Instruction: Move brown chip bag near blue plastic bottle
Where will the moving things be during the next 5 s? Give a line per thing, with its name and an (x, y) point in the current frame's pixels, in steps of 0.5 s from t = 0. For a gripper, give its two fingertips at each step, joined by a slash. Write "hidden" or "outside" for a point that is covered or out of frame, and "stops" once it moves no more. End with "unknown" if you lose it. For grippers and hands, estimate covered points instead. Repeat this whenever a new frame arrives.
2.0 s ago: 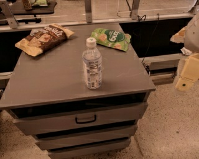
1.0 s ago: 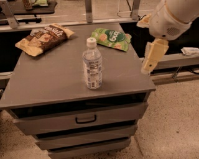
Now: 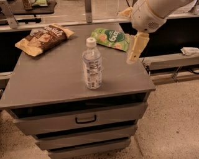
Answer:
robot gripper: (130, 63)/(119, 14) (127, 57)/(116, 8) (117, 48)/(108, 0) (95, 37)/(92, 0) (81, 35)/(81, 0) (70, 36)/(71, 0) (64, 41)/(67, 2) (61, 41)/(67, 5) (59, 42)/(67, 7) (57, 44)/(69, 15) (56, 48)/(67, 23)

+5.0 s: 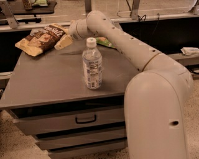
brown chip bag: (44, 40) (43, 40) (43, 40) (41, 40) (35, 42) (41, 38) (45, 36) (49, 36) (57, 39) (68, 43) (81, 45)
robot gripper: (56, 48)/(67, 23) (56, 49)/(67, 25) (56, 49)/(66, 25) (55, 47)/(63, 28) (55, 44)/(58, 34) (60, 36)/(61, 34) (62, 33)/(63, 31) (64, 32)/(66, 30) (71, 32)/(72, 30) (85, 35)/(87, 33) (99, 37)/(101, 34)

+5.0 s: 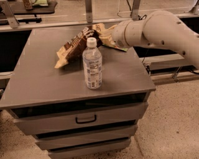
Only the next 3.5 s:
brown chip bag: (81, 45) (87, 47) (89, 49) (91, 50) (95, 52) (96, 53) (97, 55) (98, 59)
robot gripper: (99, 37)/(101, 34) (106, 40)/(107, 38) (109, 45)/(111, 42) (112, 47)/(113, 44) (115, 49)/(117, 46) (117, 52)/(119, 49) (117, 54)/(119, 50) (114, 61)/(125, 43)

